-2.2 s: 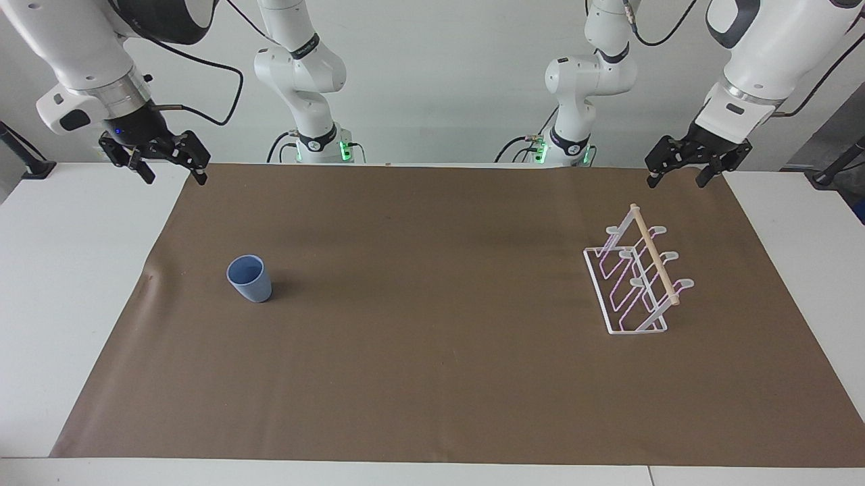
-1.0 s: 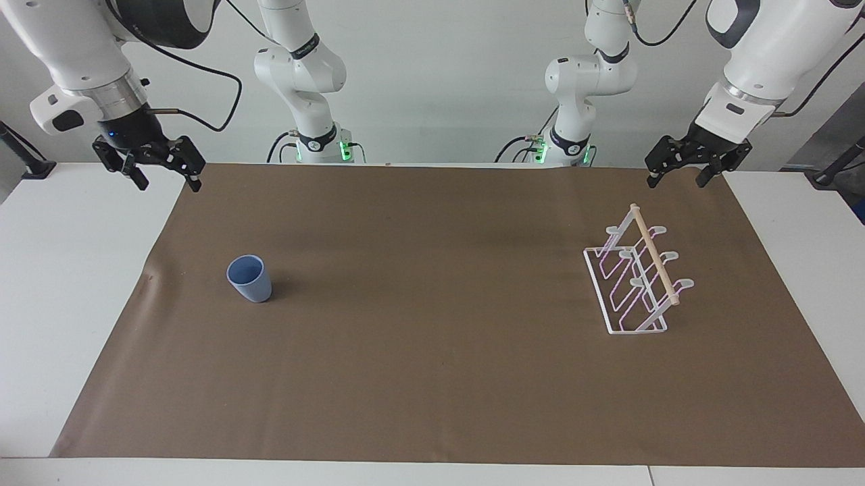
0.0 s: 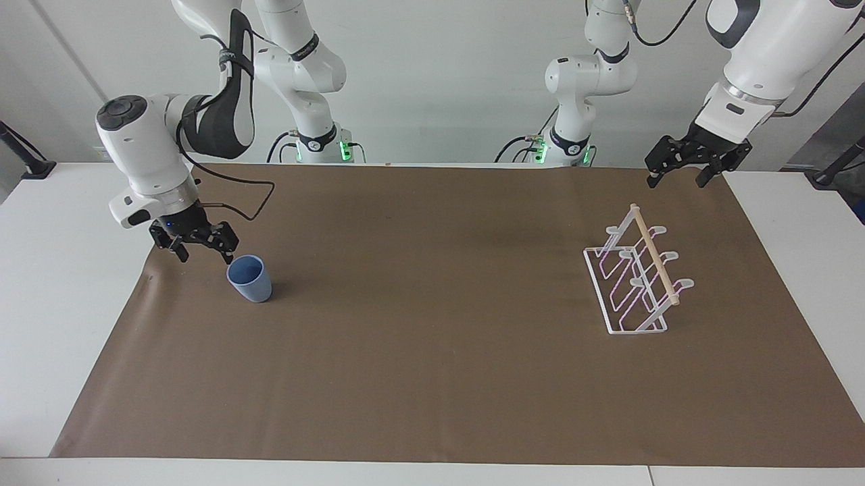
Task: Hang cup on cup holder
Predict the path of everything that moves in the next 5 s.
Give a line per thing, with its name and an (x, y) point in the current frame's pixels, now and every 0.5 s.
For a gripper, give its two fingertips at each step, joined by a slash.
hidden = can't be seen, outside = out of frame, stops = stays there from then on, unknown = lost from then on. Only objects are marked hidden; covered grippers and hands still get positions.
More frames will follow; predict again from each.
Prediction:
blue plastic cup: (250, 278) (250, 278) (250, 278) (250, 278) (250, 278) (249, 278) (247, 278) (249, 278) (265, 274) (304, 268) (348, 222)
robot's left gripper: (654, 184)/(700, 184) (654, 184)/(700, 184) (654, 184)/(700, 184) (654, 184)/(700, 184) (654, 184)/(700, 184) (654, 184)/(700, 184) (654, 184)/(700, 184) (654, 184)/(700, 184) (659, 185)/(705, 183) (663, 178)/(699, 175) (637, 170)/(655, 165)
robot's right gripper: (187, 258)/(229, 260) (194, 272)/(234, 274) (204, 275)/(243, 276) (213, 273)/(251, 274) (212, 276)/(250, 277) (221, 279)/(245, 279) (234, 280)/(235, 280) (234, 280)/(236, 280) (262, 278)/(263, 278) (302, 266)/(303, 266) (338, 233)/(339, 232)

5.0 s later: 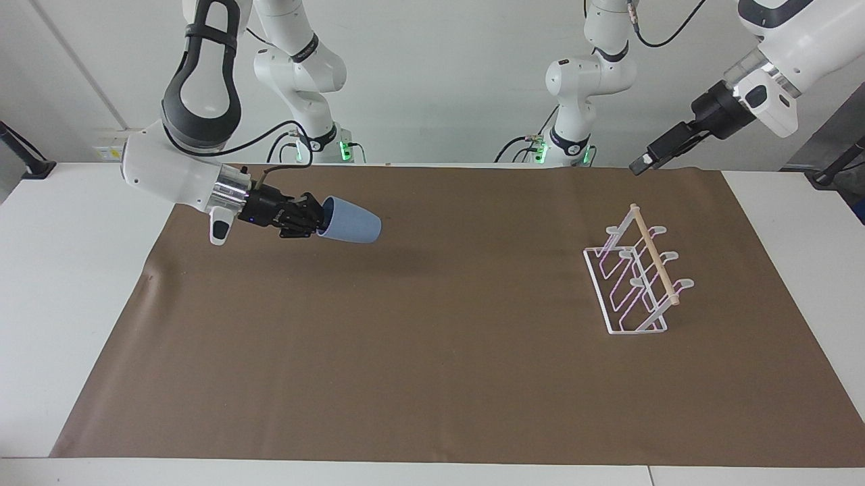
blue plastic cup: (349, 221) (370, 198) (403, 201) (440, 200) (477, 195) (491, 193) stops
robot's left gripper: (637, 170)/(655, 165) (610, 176)/(602, 165) (593, 198)/(571, 179) (540, 200)/(523, 180) (525, 208)/(506, 185) (519, 210)/(498, 188) (515, 217)/(494, 193) (513, 214)/(491, 191) (512, 216)/(492, 194) stops
robot's right gripper: (338, 232)/(339, 231) (353, 207)/(354, 206) (404, 216)/(405, 215) (451, 207)/(453, 206) (474, 202)/(475, 201) stops

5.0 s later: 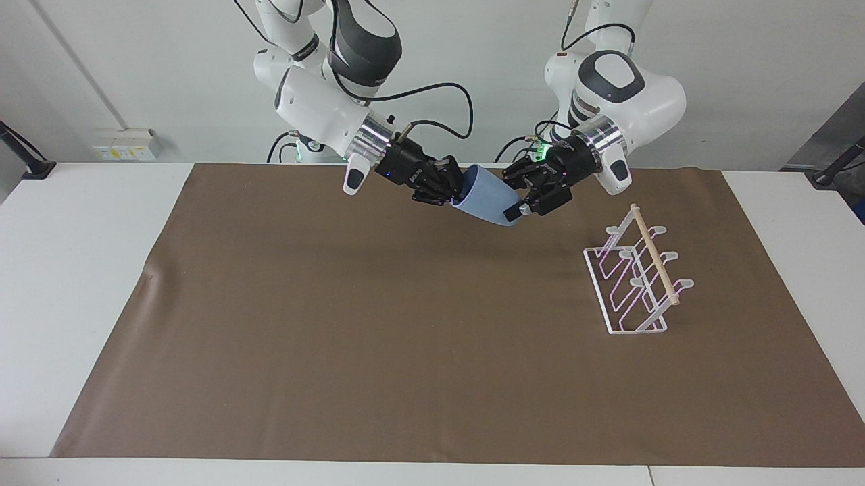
blue plastic cup: (488, 196) (485, 196) (485, 196) (489, 200) (515, 217) (562, 232) (579, 230) (606, 232) (634, 243) (655, 259) (646, 278)
robot's left gripper: (508, 217)/(491, 199) (506, 217)/(489, 199) (506, 217)/(489, 199) (510, 219)/(492, 201) (539, 236)/(521, 219) (579, 247)/(570, 233) (606, 238)/(607, 228) (611, 238)/(624, 228) (653, 251)/(670, 238) (660, 271)/(681, 258) (647, 287)/(670, 275)
robot's right gripper: (473, 206)/(475, 205) (470, 207)/(479, 201) (457, 208)/(482, 192) (437, 219)/(464, 203) (353, 255)/(394, 239) (278, 226)/(331, 215) (170, 191)/(225, 191) (170, 170)/(220, 172) (179, 174)/(228, 175) stops

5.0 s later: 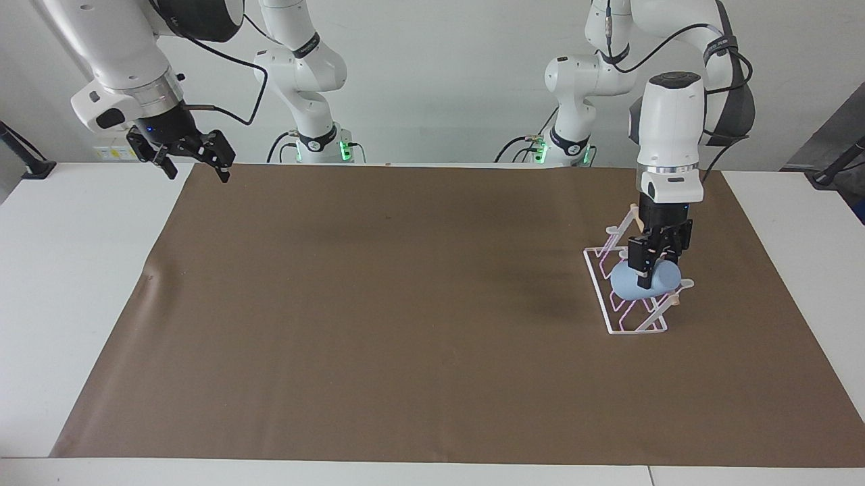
blue plastic cup: (646, 278) (646, 279) (644, 280) (641, 283) (632, 290) (626, 297) stops
robot's left gripper: (647, 287)/(670, 275) (647, 289)/(671, 276) (645, 290)/(670, 278) (642, 289)/(667, 277) (639, 289)/(670, 273) (651, 285)/(683, 269) (655, 266)/(693, 253) (653, 228)/(696, 219) (665, 193)/(710, 189) (661, 186)/(708, 186) (664, 182)/(711, 181)

